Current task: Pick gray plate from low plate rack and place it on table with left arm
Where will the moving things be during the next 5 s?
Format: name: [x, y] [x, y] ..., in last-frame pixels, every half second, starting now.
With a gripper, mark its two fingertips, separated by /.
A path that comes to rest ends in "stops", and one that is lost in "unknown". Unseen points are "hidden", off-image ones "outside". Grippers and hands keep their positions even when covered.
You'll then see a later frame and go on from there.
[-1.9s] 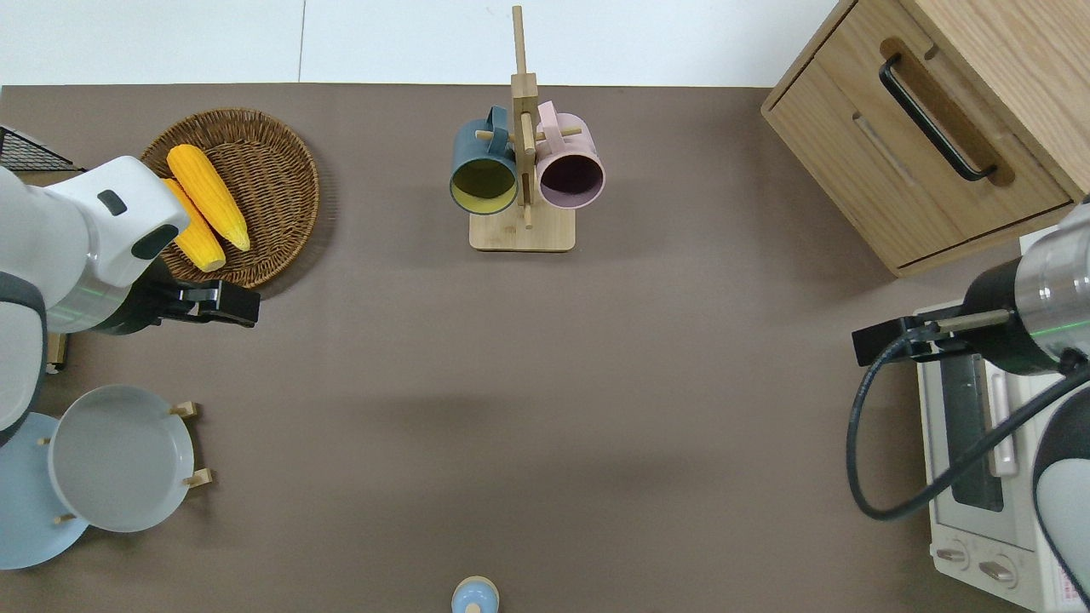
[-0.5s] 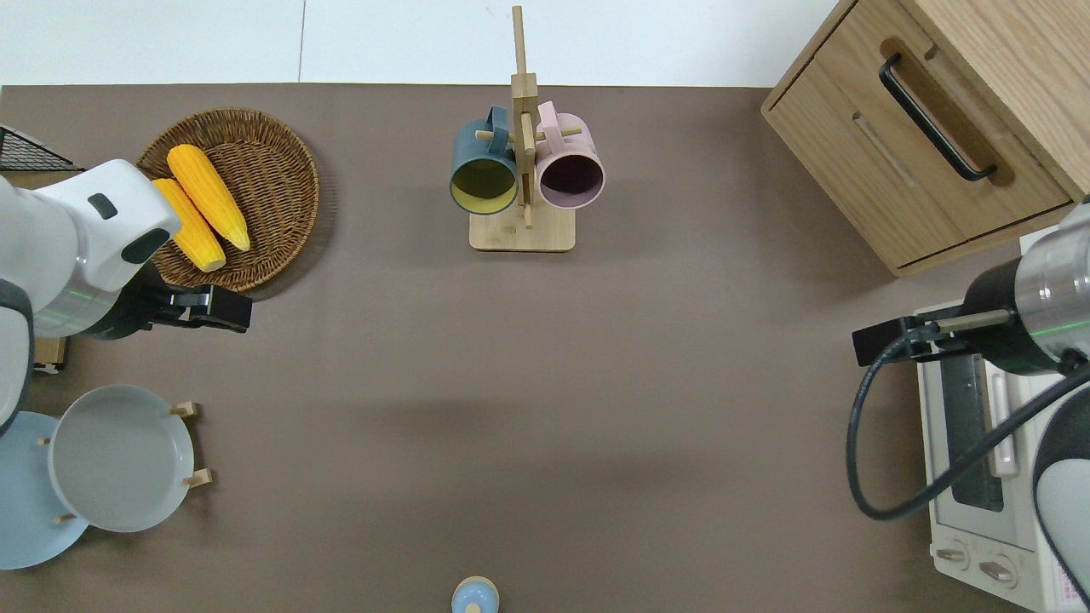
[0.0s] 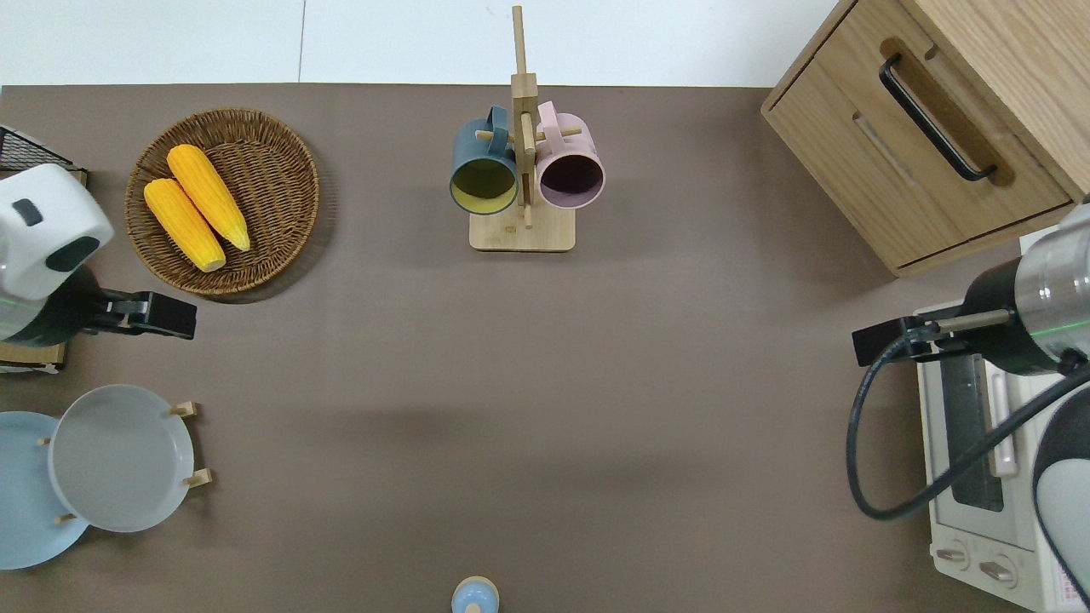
gray plate: [121, 458] [121, 458] [121, 458] [121, 458] [121, 458] [121, 458] [121, 458] [124, 458] [121, 456] [108, 450] [75, 446]
robot's left gripper: [181, 332]/[92, 329] [99, 356]/[9, 355] [86, 400]/outside [94, 435]/[4, 432] [99, 449]/[16, 446] [121, 457]/[42, 454] [128, 463]/[51, 460] [112, 462]/[82, 461] [99, 461]/[89, 460] [85, 452]/[74, 452] [47, 446]/[35, 445]

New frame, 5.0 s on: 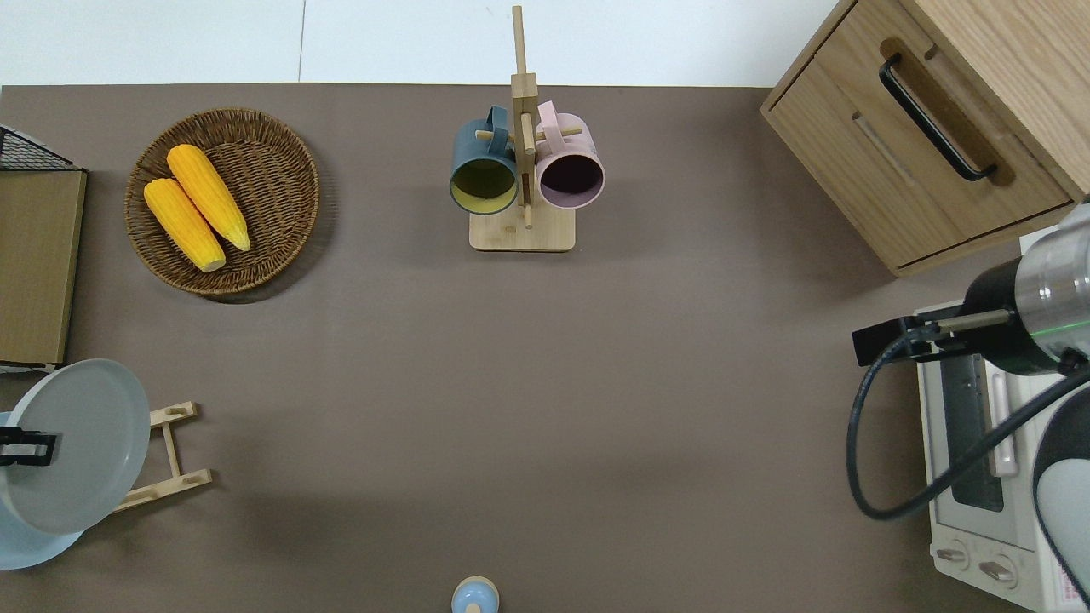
gray plate: [75, 446] [145, 443] [230, 443] [272, 453] [315, 463] [330, 473] [336, 478] [343, 476] stops
robot's left gripper: [47, 446]/[35, 445] [114, 443]/[104, 444] [197, 442]/[189, 443] [255, 445]/[248, 446] [291, 458]/[284, 458] [304, 468]/[299, 467] [307, 474]/[302, 473] [312, 476]/[295, 473] [294, 470]/[252, 461] [245, 440]/[193, 431] [176, 379]/[104, 377]

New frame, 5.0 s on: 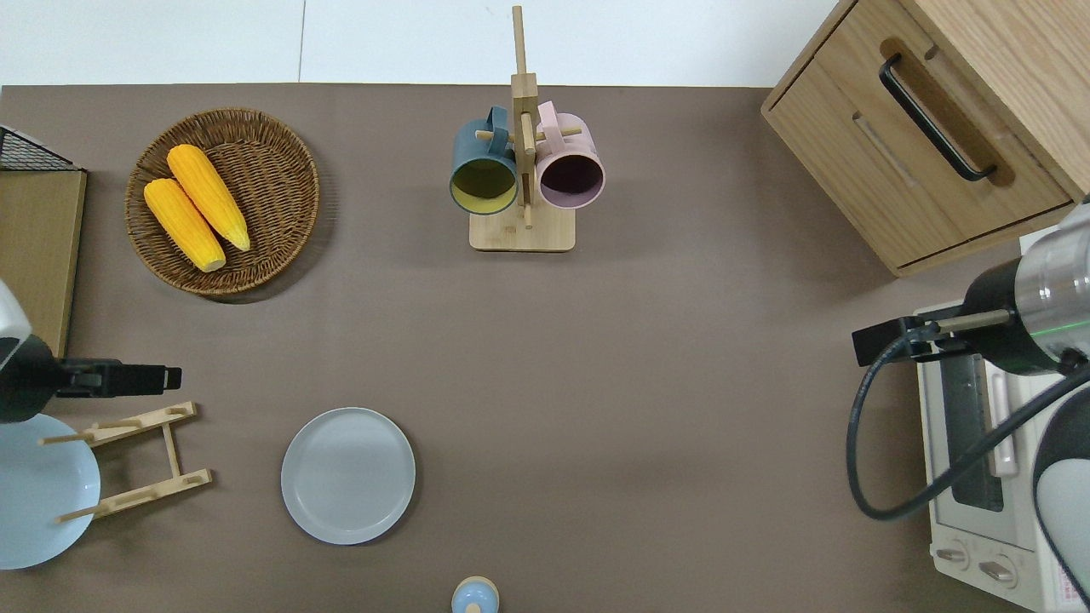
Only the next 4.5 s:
robot's left gripper: [176, 379]/[104, 377] [174, 358]/[86, 355] [175, 365]/[84, 363] [177, 365]/[88, 363] [182, 362]/[94, 360] [213, 358]/[128, 352] [208, 359]/[124, 346] [150, 370]/[58, 358] [192, 365]/[104, 353] [188, 362]/[97, 349]

